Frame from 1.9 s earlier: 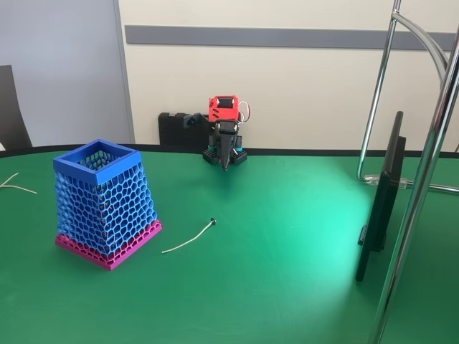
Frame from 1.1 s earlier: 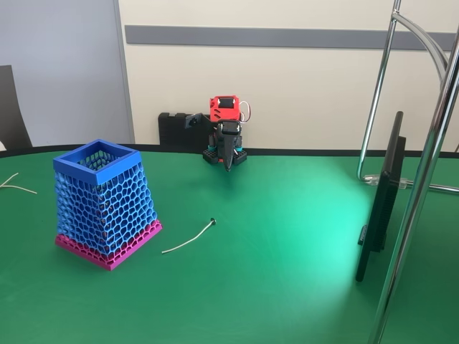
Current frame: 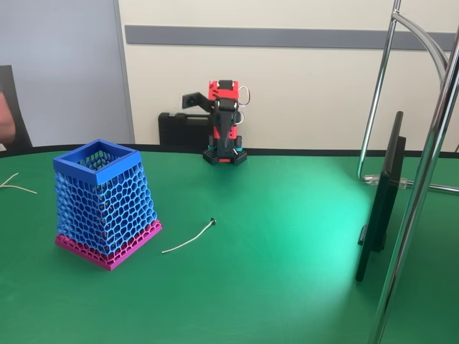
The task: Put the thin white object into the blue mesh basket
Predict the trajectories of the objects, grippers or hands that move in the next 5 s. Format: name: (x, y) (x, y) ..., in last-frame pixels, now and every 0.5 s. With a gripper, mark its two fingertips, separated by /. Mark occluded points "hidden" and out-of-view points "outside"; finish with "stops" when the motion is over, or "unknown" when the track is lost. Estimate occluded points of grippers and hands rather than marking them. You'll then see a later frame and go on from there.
gripper: (225, 152)/(225, 152) (209, 152)/(209, 152) (201, 168)/(201, 168) (193, 188)/(193, 188) (195, 208)/(195, 208) (201, 219)/(202, 220) (205, 216)/(208, 217) (207, 218)/(215, 222) (210, 221)/(218, 225) (209, 223)/(217, 227) (207, 223)/(214, 227)

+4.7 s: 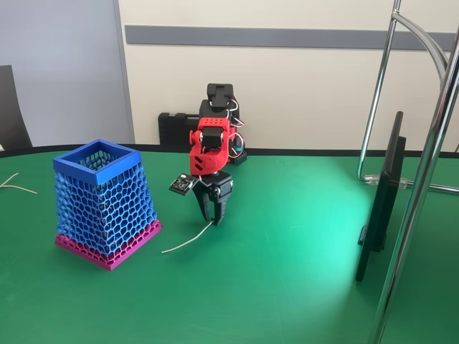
thin white candle wick: (191, 239) (190, 239) (190, 239) (190, 239) (190, 239) (190, 239) (190, 239) (189, 238) (184, 233) (172, 210) (152, 172)
gripper: (209, 223)/(216, 227) (207, 223)/(212, 226) (205, 222)/(208, 223) (205, 222)/(206, 222) (205, 221)/(205, 221) (207, 222)/(213, 225) (208, 222)/(216, 226) (208, 225)/(214, 228) (208, 224)/(209, 225) (205, 220)/(206, 220) (186, 182)/(186, 182)

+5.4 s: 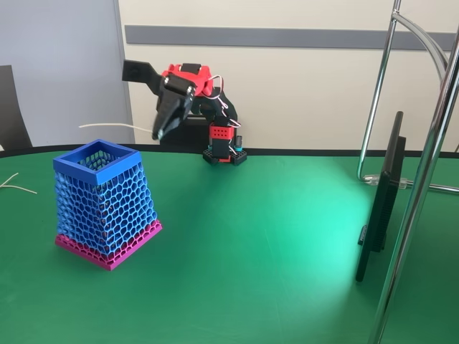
thin white candle wick: (120, 126) (100, 118) (104, 121) (109, 125) (108, 125) hidden hidden hidden hidden hidden hidden
gripper: (151, 135)/(151, 134) (112, 107)/(111, 106) (106, 137)/(97, 128) (107, 114)/(90, 97) (99, 114)/(85, 97) (91, 107)/(80, 90) (148, 121)/(138, 104) (197, 143)/(194, 130) (214, 168)/(214, 158) (219, 172)/(219, 164) (222, 173)/(221, 167)

